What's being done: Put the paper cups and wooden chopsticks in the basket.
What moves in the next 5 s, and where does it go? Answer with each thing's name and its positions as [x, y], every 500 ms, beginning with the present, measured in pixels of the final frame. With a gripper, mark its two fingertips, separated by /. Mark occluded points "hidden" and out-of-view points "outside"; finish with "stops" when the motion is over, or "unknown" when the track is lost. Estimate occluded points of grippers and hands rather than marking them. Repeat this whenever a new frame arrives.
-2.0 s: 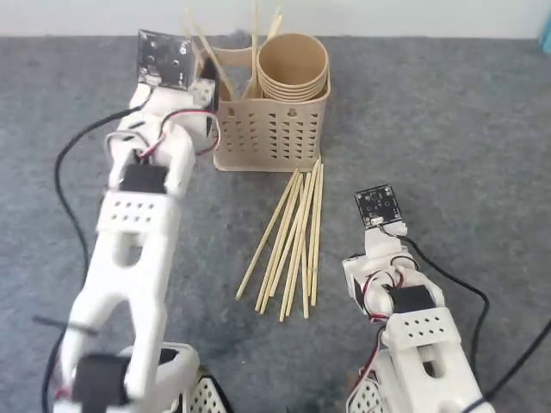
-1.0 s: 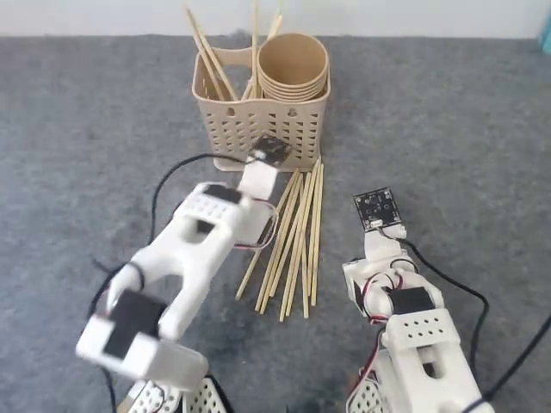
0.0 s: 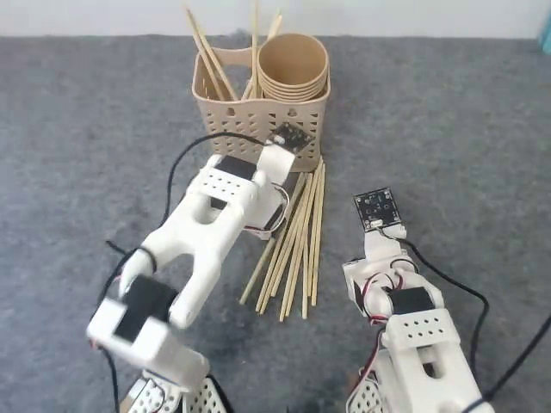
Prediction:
wooden chopstick: [272, 237] [271, 237] [271, 238] [268, 243] [264, 253] [258, 258] [251, 224] [221, 151] [204, 133] [189, 104] [190, 55]
wooden chopstick: [282, 242] [281, 242] [279, 241] [274, 244] [267, 251] [260, 258] [252, 227] [221, 159] [206, 155] [277, 223] [277, 223]
left gripper: [265, 226]/[280, 233] [263, 232]/[278, 239] [263, 237]/[279, 243] [267, 240]/[279, 245] [269, 243]/[276, 247] [267, 240]/[273, 244] [255, 208]/[262, 212] [217, 150]/[226, 151] [198, 119]/[208, 118] [180, 93]/[192, 91] [175, 38]/[189, 36]
right gripper: [355, 259]/[366, 256] [355, 259]/[366, 256] [355, 259]/[366, 256] [355, 259]/[366, 256] [355, 259]/[366, 256] [355, 259]/[366, 256] [355, 259]/[366, 256] [355, 259]/[366, 256] [353, 256]/[364, 254] [322, 237]/[335, 232] [318, 240]/[334, 236]

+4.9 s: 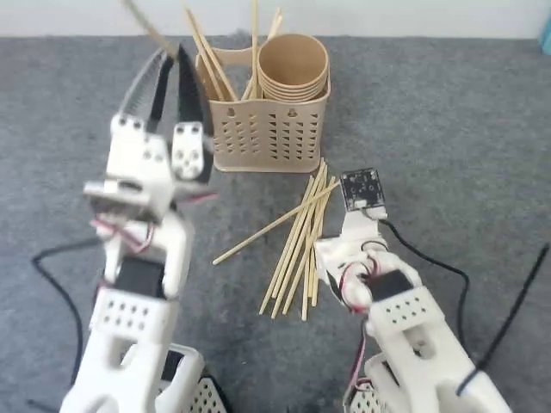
wooden chopstick: [182, 63] [224, 22] [231, 65] [236, 99] [236, 99] [236, 99] [236, 99] [236, 99] [236, 99] [236, 99] [240, 106]
wooden chopstick: [318, 234] [318, 234] [318, 234] [318, 234] [318, 234] [318, 232] [350, 202] [405, 154] [317, 103] [234, 42] [233, 18]
left gripper: [164, 46]/[180, 45] [216, 3]/[226, 3] [211, 20]/[241, 21] [201, 46]/[248, 50] [174, 113]/[220, 121] [179, 174]/[221, 182] [195, 205]/[231, 214] [205, 219]/[237, 230] [204, 217]/[233, 229] [204, 216]/[231, 227] [204, 210]/[230, 220]
right gripper: [319, 241]/[334, 237] [317, 238]/[332, 235] [317, 239]/[332, 236] [316, 240]/[332, 237] [313, 242]/[328, 239] [313, 243]/[323, 240] [342, 217]/[350, 216] [389, 173]/[398, 175] [307, 126]/[318, 125] [229, 59]/[240, 55] [228, 20]/[238, 15]

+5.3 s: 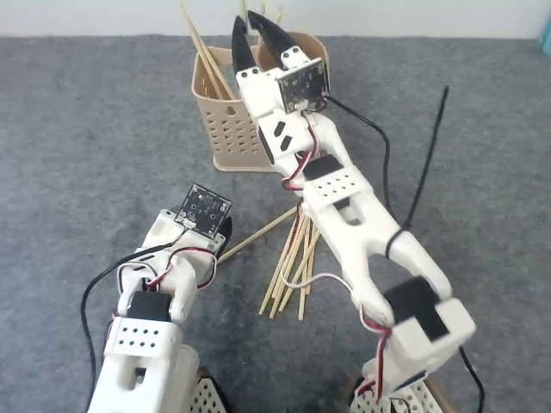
wooden chopstick: [275, 222] [275, 222] [275, 222] [275, 222] [275, 222] [276, 221] [273, 219] [268, 217] [264, 211] [260, 203] [257, 196]
wooden chopstick: [244, 17] [226, 50] [222, 57] stops
left gripper: [205, 207]/[231, 217] [205, 207]/[231, 217] [208, 211]/[232, 220] [243, 218]/[262, 230] [265, 219]/[280, 231] [270, 218]/[279, 227] [269, 218]/[275, 223] [265, 215]/[270, 220] [262, 207]/[267, 213] [259, 197]/[265, 202] [257, 189]/[263, 194]
right gripper: [238, 15]/[249, 10] [282, 69]/[300, 61] [335, 167]/[344, 160] [341, 219]/[348, 213] [339, 234]/[346, 228] [339, 234]/[346, 227] [335, 234]/[342, 227] [328, 235]/[334, 226] [325, 228]/[334, 220] [325, 215]/[338, 210] [325, 205]/[340, 203]

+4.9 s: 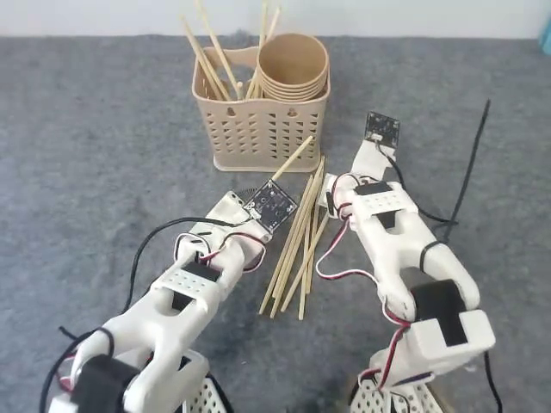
wooden chopstick: [257, 196] [257, 196] [257, 196] [257, 197] [256, 197] [254, 196] [252, 196] [252, 196] [252, 198] [250, 203] [221, 161]
wooden chopstick: [222, 57] [222, 57] [222, 57] [222, 57] [222, 57] [222, 57] [225, 57] [231, 59] stops
wooden chopstick: [313, 245] [315, 247] [322, 250] [335, 207] [327, 125] [283, 78] [253, 51] [244, 56] [240, 62] stops
left gripper: [257, 189]/[263, 194] [257, 189]/[263, 194] [257, 189]/[263, 194] [257, 190]/[263, 195] [256, 190]/[262, 195] [255, 189]/[261, 194] [255, 188]/[261, 193] [255, 188]/[261, 193] [254, 189]/[260, 194] [252, 192]/[259, 197] [219, 147]/[228, 150]
right gripper: [325, 204]/[341, 202] [324, 207]/[336, 207] [335, 198]/[342, 198] [356, 137]/[365, 138] [344, 57]/[354, 58] [280, 21]/[291, 22] [239, 0]/[253, 0] [264, 3]/[279, 1] [329, 65]/[339, 60] [379, 205]/[392, 204] [377, 214]/[390, 213]

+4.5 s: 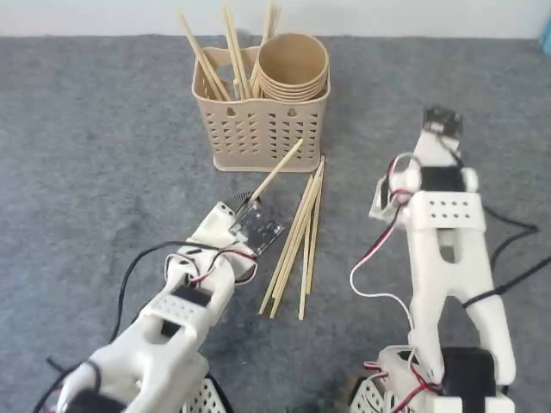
wooden chopstick: [250, 203] [221, 161] [192, 118] [164, 76] [184, 65] [205, 53] [207, 60] [209, 66] stops
left gripper: [252, 192]/[259, 197] [219, 147]/[228, 150] [185, 103]/[197, 104] [152, 59]/[165, 57] [174, 46]/[191, 45] [196, 34]/[217, 34] [187, 99]/[210, 100] [178, 164]/[203, 166] [226, 228]/[244, 234] [243, 220]/[257, 226] [272, 227]/[286, 234]
right gripper: [379, 205]/[392, 204] [377, 214]/[390, 213] [375, 223]/[388, 222] [373, 232]/[386, 231] [371, 234]/[384, 233] [368, 236]/[381, 235] [368, 236]/[381, 235] [368, 237]/[381, 236] [365, 238]/[378, 237] [365, 238]/[378, 237] [370, 237]/[383, 236]

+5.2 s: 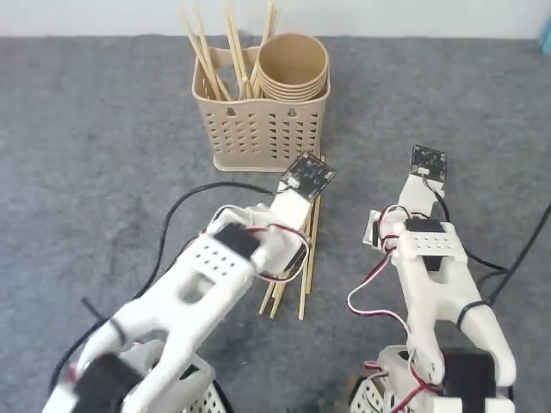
wooden chopstick: [296, 244] [296, 244] [296, 244] [295, 239] [293, 227] [290, 214] [273, 196] [252, 183] [234, 180] [218, 173] [211, 168]
wooden chopstick: [307, 248] [307, 248] [307, 248] [302, 245] [292, 237] [281, 229] [263, 216] [245, 213] [232, 218] [222, 211] [217, 211]
wooden chopstick: [315, 225] [315, 225] [315, 225] [314, 224] [311, 221] [308, 219] [307, 218] [307, 218] [307, 218] [316, 212] [336, 199]
left gripper: [287, 235]/[300, 243] [291, 237]/[304, 245] [295, 235]/[308, 243] [294, 229]/[306, 235] [288, 224]/[297, 230] [281, 220]/[289, 224] [263, 204]/[273, 208] [244, 187]/[256, 190] [227, 177]/[239, 178] [211, 170]/[222, 169] [204, 166]/[214, 164]
right gripper: [373, 236]/[386, 235] [373, 236]/[386, 235] [373, 236]/[386, 235] [372, 235]/[385, 235] [371, 235]/[384, 234] [370, 234]/[383, 233] [354, 234]/[368, 233] [324, 227]/[338, 227] [300, 217]/[313, 219] [309, 213]/[319, 214] [332, 198]/[340, 198]

